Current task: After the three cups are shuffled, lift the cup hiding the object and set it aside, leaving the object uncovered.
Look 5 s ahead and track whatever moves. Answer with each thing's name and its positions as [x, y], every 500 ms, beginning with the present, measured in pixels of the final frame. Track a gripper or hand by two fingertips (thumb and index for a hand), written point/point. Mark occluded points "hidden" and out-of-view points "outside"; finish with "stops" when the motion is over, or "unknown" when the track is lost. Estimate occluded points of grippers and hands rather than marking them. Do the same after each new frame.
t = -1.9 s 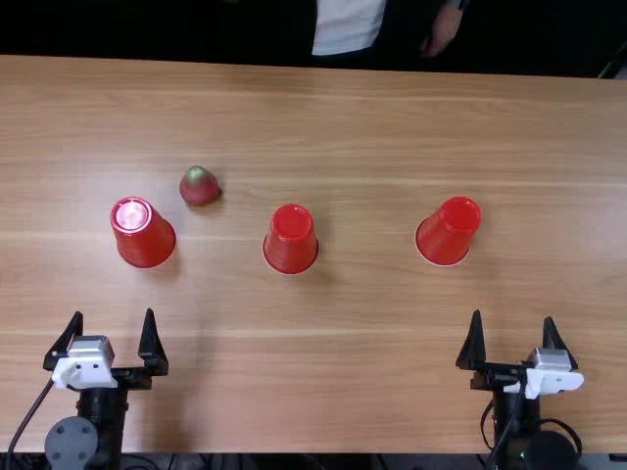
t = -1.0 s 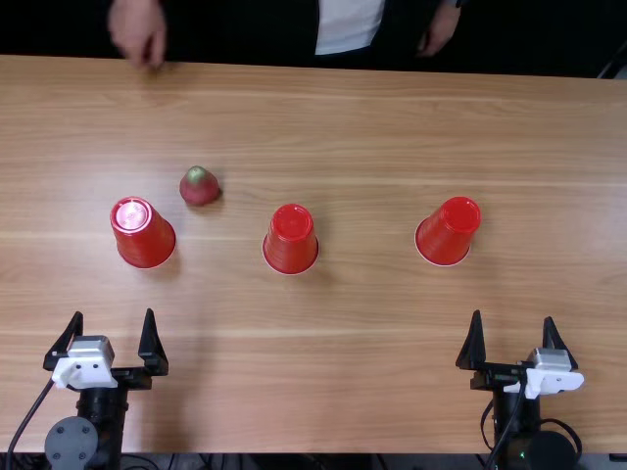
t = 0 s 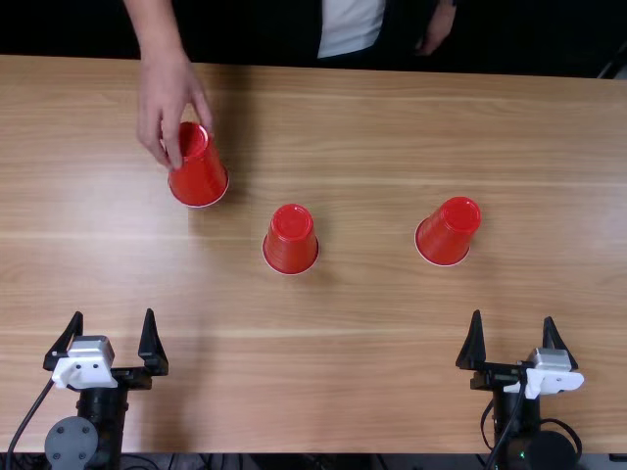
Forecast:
red plastic cup: [197, 165] [160, 204] [139, 225] [143, 245] [159, 272] [345, 312] [441, 243] [453, 232] [440, 252] [422, 282] [326, 269]
red plastic cup: [448, 231] [448, 231] [448, 231] [441, 228] [430, 222] [274, 184] [179, 226] [168, 232] [179, 215] [196, 189] [285, 201]
hand on the left: [211, 132]/[177, 166] [169, 176]/[137, 210] [144, 182]/[103, 208] [146, 197]/[111, 218] [158, 231]/[147, 250] [351, 271]/[351, 294] [447, 197]/[451, 225] [326, 110]/[334, 130] [247, 104]/[252, 120] [207, 138]/[203, 155] [284, 157]/[287, 174]
hand on the right: [417, 47]/[422, 55] [420, 44]/[425, 51] [424, 44]/[429, 51] [427, 88]/[434, 105] [429, 162]/[440, 195] [304, 135]/[282, 168] [174, 190]/[179, 212] [301, 122]/[299, 144] [377, 137]/[374, 167] [406, 202]/[411, 246] [326, 194]/[320, 238]

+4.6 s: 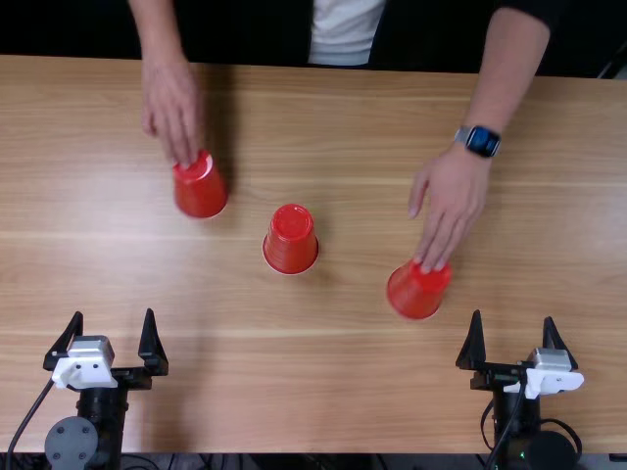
red plastic cup: [418, 288] [302, 264] [186, 241] [140, 231] stops
red plastic cup: [200, 184] [306, 205] [412, 226] [455, 234] stops
hand on the left: [199, 145]/[193, 163] [306, 160]/[311, 177] [413, 176]/[428, 191] [349, 106]/[354, 119] [223, 37]/[214, 49] [202, 39]/[195, 47] [206, 54]/[196, 55] [191, 53]/[182, 58] [173, 37]/[165, 51] [183, 12]/[170, 20] outside
hand on the right: [412, 215]/[418, 261] [305, 189]/[295, 232] [197, 162]/[173, 203] [271, 102]/[249, 122] [407, 54]/[400, 62] [429, 52]/[425, 59] [432, 58]/[431, 64] [403, 55]/[404, 61] [373, 47]/[373, 54] [394, 42]/[395, 49] [417, 49]/[417, 56]
robot's left gripper: [84, 312]/[150, 310] [84, 312]/[150, 310] [84, 312]/[150, 310] [84, 312]/[150, 310] [84, 312]/[150, 310] [84, 312]/[150, 310] [55, 312]/[132, 309] [20, 292]/[110, 288] [21, 295]/[111, 290] [30, 293]/[117, 288] [46, 266]/[127, 262]
robot's right gripper: [477, 310]/[546, 315] [477, 310]/[546, 315] [477, 310]/[546, 315] [477, 310]/[546, 315] [477, 310]/[546, 315] [478, 309]/[547, 315] [509, 300]/[589, 306] [511, 283]/[591, 289] [494, 270]/[573, 270] [469, 278]/[542, 273] [465, 264]/[537, 259]

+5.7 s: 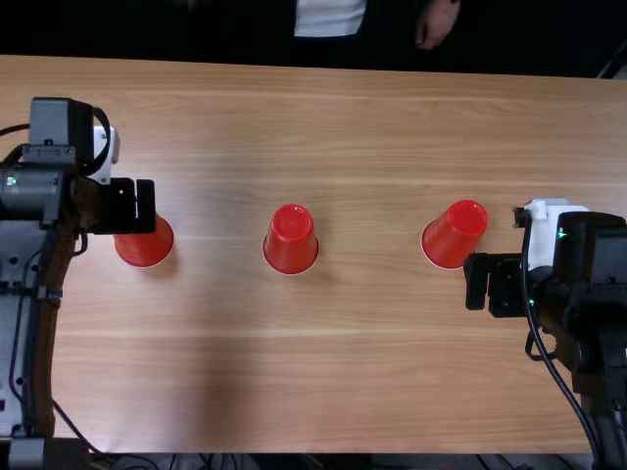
red plastic cup: [140, 231] [140, 231] [140, 231] [140, 231] [141, 226] [128, 216] [86, 238] [47, 260] [49, 269] [50, 278] [51, 285]
hand on the left: outside [197, 18]/[186, 19] [215, 17]/[203, 20] [219, 25]/[207, 27] [220, 29]/[209, 32] [220, 29]/[209, 32] [220, 29]/[209, 31] [220, 29]/[209, 31] [220, 32]/[209, 34] [220, 36]/[209, 38] [220, 40]/[209, 41]
hand on the right: [418, 41]/[420, 48] [406, 45]/[407, 51] [424, 38]/[426, 45] [427, 44]/[428, 51] [429, 45]/[430, 53] [428, 45]/[429, 52] [427, 42]/[429, 50] [426, 40]/[428, 47] [425, 45]/[427, 52] [424, 50]/[426, 56] [424, 55]/[425, 61]
robot's left gripper: [74, 210]/[145, 208] [81, 206]/[147, 204] [88, 217]/[152, 215] [95, 223]/[153, 220] [114, 224]/[150, 223] [94, 201]/[135, 196] [8, 222]/[50, 206] [14, 269]/[53, 252] [14, 278]/[56, 260] [5, 285]/[62, 261] outside/[67, 228]

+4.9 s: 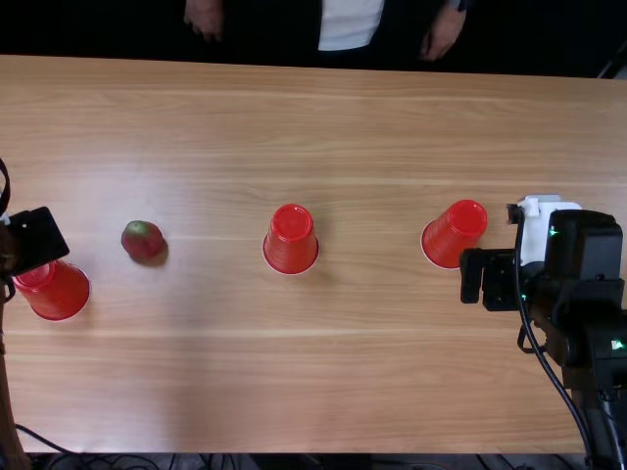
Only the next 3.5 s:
robot's left gripper: outside/[48, 236] [51, 256]/[130, 246] [62, 282]/[143, 275] [65, 328]/[141, 317] [64, 369]/[134, 352] [64, 380]/[129, 361] [57, 317]/[123, 304] [68, 314]/[137, 308]
robot's right gripper: [460, 255]/[531, 250] [463, 272]/[534, 267] [465, 290]/[537, 285] [469, 316]/[542, 311] [467, 352]/[539, 347] [468, 373]/[540, 369] [481, 320]/[559, 317] [450, 315]/[518, 308]

